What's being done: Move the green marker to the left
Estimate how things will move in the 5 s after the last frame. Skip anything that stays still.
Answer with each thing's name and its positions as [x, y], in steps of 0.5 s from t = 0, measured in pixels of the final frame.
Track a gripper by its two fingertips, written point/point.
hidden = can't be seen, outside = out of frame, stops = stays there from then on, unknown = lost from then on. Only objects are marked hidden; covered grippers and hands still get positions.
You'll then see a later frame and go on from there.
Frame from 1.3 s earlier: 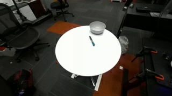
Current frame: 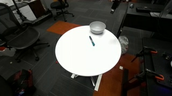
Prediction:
green marker: [92, 41] [92, 41] [92, 41] [92, 41] [92, 41] [92, 41] [92, 41] [92, 41] [92, 41] [91, 42] [89, 44]
gripper: [116, 7]/[112, 13] [108, 12]/[102, 16] [103, 20]/[96, 24] [98, 27]/[91, 31] [96, 32]/[88, 35] [96, 34]/[88, 37] [97, 36]/[89, 39] [96, 37]/[88, 39] [94, 38]/[88, 40] [91, 39]/[90, 40] [89, 40]/[88, 40]

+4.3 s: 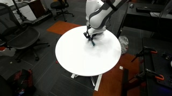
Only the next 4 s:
green marker: [92, 41] [89, 43] [87, 46] [84, 51] [81, 55] [81, 56] [80, 57] [79, 59] [77, 60]
gripper: [92, 39]/[89, 40] [90, 39]/[89, 40] [86, 43]/[85, 44] [82, 49]/[81, 50] [78, 53]/[77, 54] [78, 53]/[76, 54] [78, 54]/[76, 55] [79, 51]/[74, 55] [78, 45]/[72, 52]

